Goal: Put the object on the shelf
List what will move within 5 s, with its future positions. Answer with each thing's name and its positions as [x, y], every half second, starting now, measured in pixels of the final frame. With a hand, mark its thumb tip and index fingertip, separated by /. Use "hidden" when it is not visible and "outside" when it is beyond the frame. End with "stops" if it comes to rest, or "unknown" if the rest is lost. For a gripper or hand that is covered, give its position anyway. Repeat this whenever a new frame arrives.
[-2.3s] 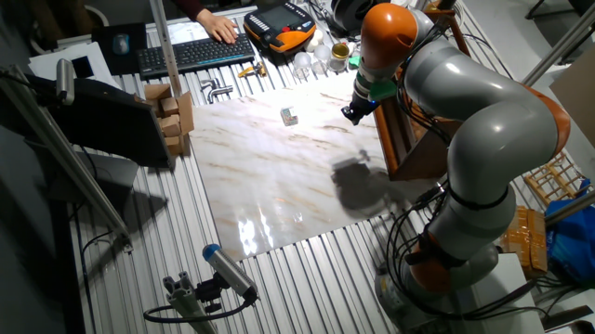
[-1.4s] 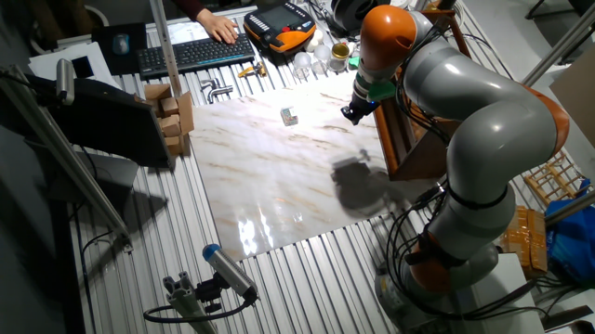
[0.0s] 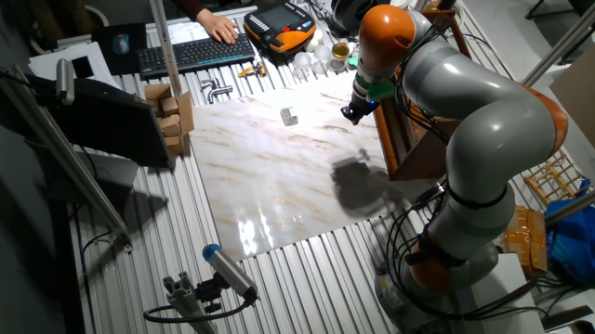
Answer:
human hand: [235, 26]/[236, 41] [235, 26]/[236, 41] [235, 26]/[236, 41] [235, 26]/[236, 41] [234, 26]/[235, 41] [234, 26]/[235, 41] [230, 30]/[229, 42] [232, 29]/[231, 40] [155, 32]/[145, 42] [131, 43]/[119, 49] [129, 45]/[120, 48]

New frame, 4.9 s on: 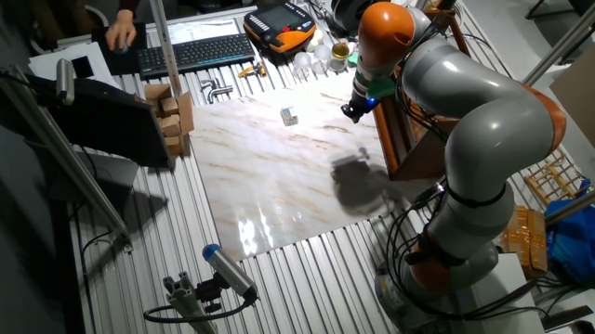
human hand: [129, 45]/[121, 48] [126, 45]/[116, 49] [126, 45]/[116, 49] [126, 45]/[116, 49] [126, 45]/[116, 49] [126, 45]/[116, 49] [126, 45]/[116, 49] [126, 45]/[116, 49] [128, 45]/[116, 48] [154, 36]/[145, 42] [204, 34]/[198, 42]

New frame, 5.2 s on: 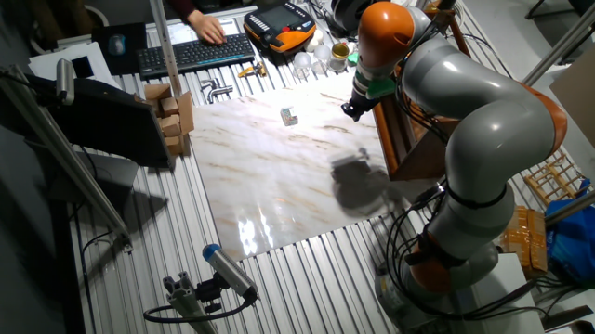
human hand: [225, 34]/[221, 43] [234, 35]/[232, 43] [236, 27]/[235, 43] [236, 29]/[234, 43] [234, 34]/[232, 43] stops

